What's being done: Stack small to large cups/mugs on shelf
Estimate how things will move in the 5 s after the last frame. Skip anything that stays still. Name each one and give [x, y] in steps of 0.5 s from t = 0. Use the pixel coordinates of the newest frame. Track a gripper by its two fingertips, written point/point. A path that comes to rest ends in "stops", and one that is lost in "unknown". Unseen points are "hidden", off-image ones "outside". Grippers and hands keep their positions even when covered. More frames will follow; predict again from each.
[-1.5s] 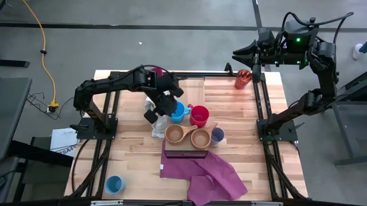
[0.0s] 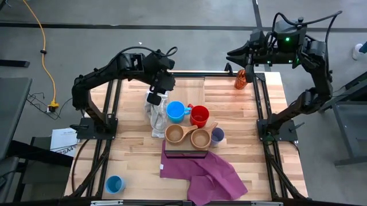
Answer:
robot's left gripper: [174, 86]/[173, 89] [174, 85]/[172, 88] [174, 85]/[172, 88] [174, 84]/[173, 87] [171, 79]/[170, 82] [163, 69]/[162, 73] [156, 64]/[156, 67] [156, 61]/[157, 65] [160, 61]/[161, 64] [162, 63]/[163, 67] [156, 63]/[156, 66]
robot's right gripper: [226, 58]/[227, 55] [226, 58]/[227, 55] [226, 58]/[227, 55] [226, 58]/[227, 55] [227, 57]/[227, 54] [227, 54]/[228, 51] [219, 53]/[221, 50] [221, 49]/[223, 46] [220, 47]/[222, 44] [220, 50]/[222, 47] [218, 53]/[220, 50]

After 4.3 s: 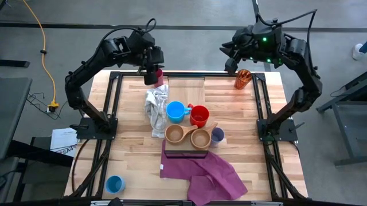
robot's left gripper: [163, 63]/[163, 66] [157, 64]/[158, 68] [148, 62]/[148, 65] [145, 58]/[146, 61] [146, 61]/[146, 64] [146, 71]/[146, 73] [143, 81]/[143, 84] [137, 81]/[137, 84] [137, 80]/[137, 83] [138, 78]/[139, 81] [139, 79]/[140, 81]
robot's right gripper: [220, 49]/[222, 46] [218, 52]/[220, 49] [226, 53]/[228, 50] [232, 50]/[234, 48] [234, 65]/[235, 63] [235, 77]/[236, 76] [233, 75]/[234, 73] [229, 77]/[230, 75] [234, 79]/[236, 77] [236, 81]/[239, 80] [237, 80]/[240, 79]

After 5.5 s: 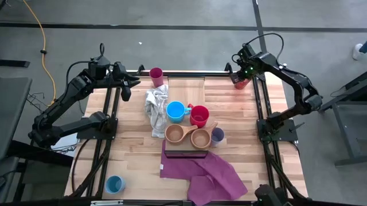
orange translucent tumbler: [243, 80] [243, 80] [243, 80] [242, 78] [242, 77] [233, 68] [219, 68] [207, 78] [200, 89] [198, 92] [197, 92]
robot's right gripper: [238, 78]/[241, 77] [237, 79]/[240, 78] [237, 81]/[239, 80] [238, 80]/[238, 80] [239, 76]/[239, 76] [234, 71]/[234, 71] [220, 71]/[220, 71] [211, 81]/[211, 81] [203, 92]/[203, 92] [201, 95]/[201, 95] [200, 95]/[200, 95]

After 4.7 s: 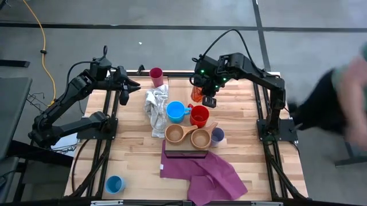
robot's right gripper: [201, 95]/[201, 95] [200, 95]/[200, 95] [200, 96]/[200, 96] [200, 99]/[200, 99] [198, 100]/[198, 100] [197, 100]/[197, 100] [197, 101]/[197, 99] [197, 101]/[197, 99] [195, 102]/[195, 100] [193, 89]/[193, 86] [223, 76]/[224, 74]

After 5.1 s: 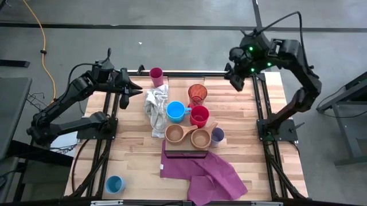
robot's left gripper: [142, 89]/[142, 91] [143, 94]/[143, 97] [123, 129]/[121, 131] [107, 147]/[104, 149] [109, 166]/[106, 168] [111, 178]/[109, 181] [117, 176]/[115, 179] [117, 176]/[115, 179] [113, 177]/[110, 183] [117, 175]/[114, 183] [119, 175]/[117, 182]
robot's right gripper: [223, 79]/[224, 76] [225, 99]/[226, 96] [232, 88]/[234, 86] [235, 85]/[237, 84] [239, 87]/[241, 85] [245, 87]/[246, 85] [247, 88]/[249, 86] [250, 89]/[251, 87] stops

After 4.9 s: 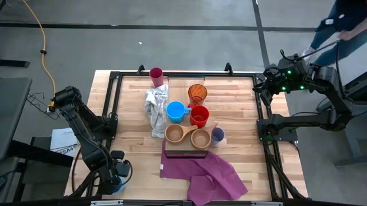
light blue plastic cup: [115, 184] [115, 184] [116, 185] [120, 172] [134, 141] [143, 110] [151, 89] [159, 84] [163, 86] [167, 87] [171, 89]
robot's left gripper: [119, 175]/[117, 182] [119, 176]/[117, 181] [118, 179]/[118, 179] [123, 167]/[123, 167] [131, 132]/[131, 132] [137, 103]/[137, 103] [145, 77]/[145, 77] [155, 76]/[155, 76] [164, 75]/[164, 75] [165, 79]/[165, 79] [170, 82]/[170, 82]
robot's right gripper: [252, 89]/[253, 87] [252, 89]/[253, 87] [252, 89]/[253, 87] [252, 89]/[253, 87] [252, 89]/[253, 87] [252, 89]/[253, 87] [246, 84]/[247, 82] [241, 85]/[242, 83] stops

